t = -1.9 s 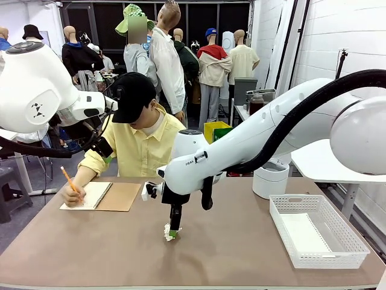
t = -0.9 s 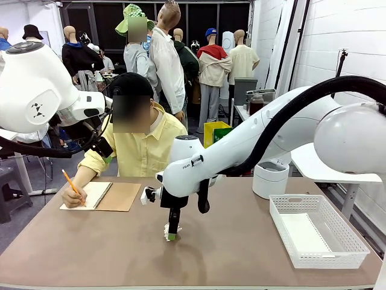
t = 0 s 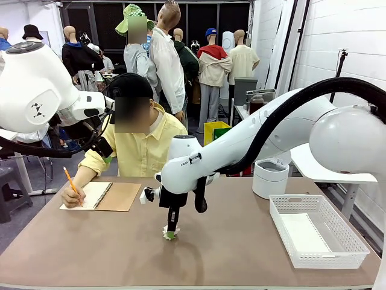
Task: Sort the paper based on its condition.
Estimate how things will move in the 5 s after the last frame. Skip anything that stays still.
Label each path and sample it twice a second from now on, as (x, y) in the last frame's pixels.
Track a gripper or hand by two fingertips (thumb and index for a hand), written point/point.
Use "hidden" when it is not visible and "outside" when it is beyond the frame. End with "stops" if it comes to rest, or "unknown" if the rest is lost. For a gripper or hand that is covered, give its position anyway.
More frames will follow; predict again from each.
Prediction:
crumpled white paper ball: (171, 232) (171, 229) (203, 179) (215, 173) (227, 166) (238, 161) (249, 159) (261, 156) (269, 155) (271, 159) (271, 160)
orange pencil: (73, 187) (63, 184) (68, 187) (68, 187) (68, 186) (67, 186) (66, 186) (65, 185) stops
hand on the left: (79, 196)/(82, 201) (71, 196)/(71, 200) (77, 198)/(77, 203) (75, 198)/(76, 203) (74, 198)/(74, 203) (73, 198)/(72, 203) (72, 198)/(71, 203) (71, 198)/(69, 203) (71, 198)/(68, 203) (70, 198)/(67, 203) (68, 198)/(65, 203)
robot's right gripper: (171, 232)/(170, 238) (171, 231)/(171, 232) (203, 185)/(203, 186) (233, 166)/(233, 167) (231, 167)/(230, 168) (245, 160)/(244, 161) (257, 158)/(256, 159) (266, 155)/(265, 156) (273, 157)/(272, 158) (272, 160)/(271, 161) (274, 158)/(269, 162)

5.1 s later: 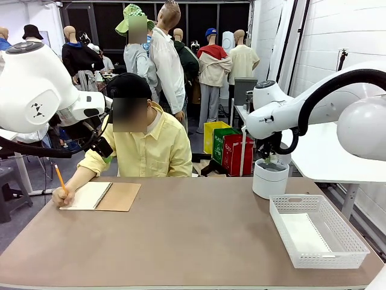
orange pencil: (62, 184) (58, 184) (58, 184) (58, 184) (56, 184) (56, 185) (69, 182) (92, 177) (143, 193) stops
hand on the left: (68, 198)/(65, 202) (65, 198)/(62, 203) (65, 199)/(62, 203) (64, 198)/(61, 202) (62, 199)/(59, 202) (61, 199)/(57, 203) (74, 192)/(72, 196) (96, 179)/(98, 184) (144, 188)/(142, 198) (100, 187)/(95, 193) (88, 203)/(83, 212)
robot's right gripper: (274, 157)/(268, 163) (276, 152)/(264, 163) (280, 153)/(266, 164) (282, 154)/(268, 165) (282, 157)/(268, 169) (279, 158)/(266, 170) (280, 149)/(266, 161) (276, 146)/(262, 159) stops

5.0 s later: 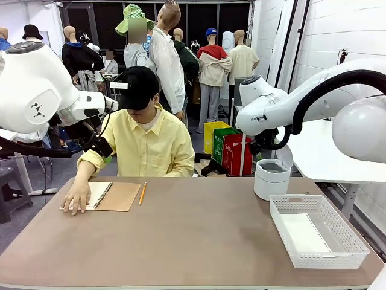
white notebook page: (86, 196) (86, 196) (92, 190) (99, 183) (106, 176) (115, 171) (123, 165) (130, 162) (133, 166) (136, 168) (141, 161)
hand on the left: (88, 203)/(83, 212) (93, 197)/(86, 208) (104, 189)/(98, 200) (117, 180)/(112, 190) (130, 170)/(127, 181) (127, 164)/(124, 172) (123, 157)/(121, 163) (122, 153)/(121, 156) (131, 157)/(131, 161) (139, 160)/(140, 164) (142, 155)/(141, 162)
hand on the right: outside (124, 170)/(118, 177) (121, 176)/(114, 185) (117, 184)/(109, 194) (113, 192)/(104, 204) (122, 177)/(114, 185) (131, 163)/(124, 166) (141, 153)/(135, 153) (156, 166)/(152, 167) (166, 173)/(163, 176) (155, 160)/(149, 166)
robot's right gripper: (274, 146)/(260, 158) (268, 145)/(253, 156) (261, 152)/(244, 161) (257, 156)/(242, 166) (257, 154)/(241, 163) (247, 154)/(229, 159) (238, 156)/(222, 164) stops

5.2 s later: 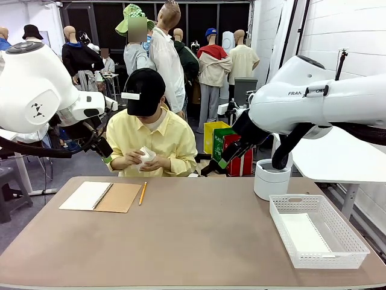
white notebook page: (144, 159) (138, 158) (130, 156) (132, 158) (129, 159) (123, 161) (127, 159) hidden hidden (168, 222) (167, 225)
hand on the left: (144, 153)/(141, 161) (140, 154)/(142, 160) (134, 153)/(141, 157) (128, 151)/(136, 164) (126, 153)/(137, 165) (123, 155)/(130, 162) (124, 155)/(128, 163) (122, 152)/(127, 164) (119, 156)/(123, 167) (118, 163)/(119, 171) (118, 164)/(119, 172)
hand on the right: (151, 155)/(144, 162) (148, 153)/(143, 158) (143, 149)/(139, 152) (136, 150)/(124, 158) (130, 152)/(122, 157) (134, 154)/(129, 157) (134, 153)/(126, 158) (128, 151)/(117, 154) (141, 176)/(134, 180) (159, 207)/(157, 214) (167, 200)/(174, 204)

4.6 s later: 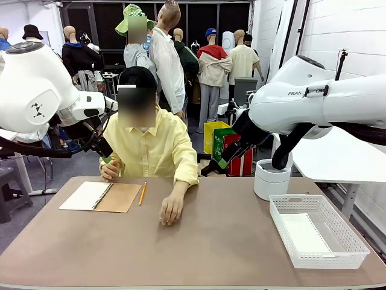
hand on the left: (118, 164)/(118, 172) (118, 164)/(119, 172) (118, 164)/(118, 172) (117, 165)/(117, 172) (116, 165)/(118, 171) (131, 159)/(138, 164) outside outside outside outside outside
hand on the right: (163, 213)/(161, 221) (168, 196)/(177, 199) (170, 184)/(183, 185) (169, 177)/(173, 179) outside outside outside outside outside outside outside
robot's right gripper: (237, 157)/(221, 166) (237, 157)/(221, 166) (237, 158)/(221, 166) (213, 168)/(200, 180) (191, 182)/(180, 198) (190, 181)/(179, 197) (187, 185)/(176, 202) (172, 203)/(166, 220) (170, 207)/(165, 224) (170, 212)/(164, 228) (168, 215)/(163, 232)

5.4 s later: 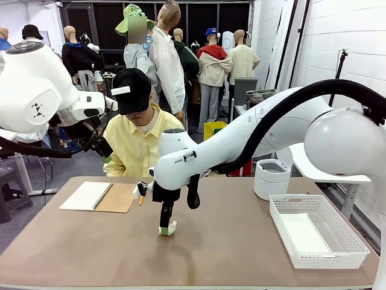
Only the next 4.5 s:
white notebook page: (167, 228) (167, 228) (166, 227) (174, 216) (200, 190) (228, 168) (228, 168) (242, 161) (259, 156) (269, 156)
robot's right gripper: (168, 218)/(163, 234) (168, 222)/(164, 236) (167, 227)/(165, 234) (167, 226)/(167, 228) (205, 188)/(203, 189) (230, 168)/(228, 169) (229, 169)/(228, 170) (244, 160)/(242, 161) (261, 157)/(259, 158) (268, 155)/(267, 156)

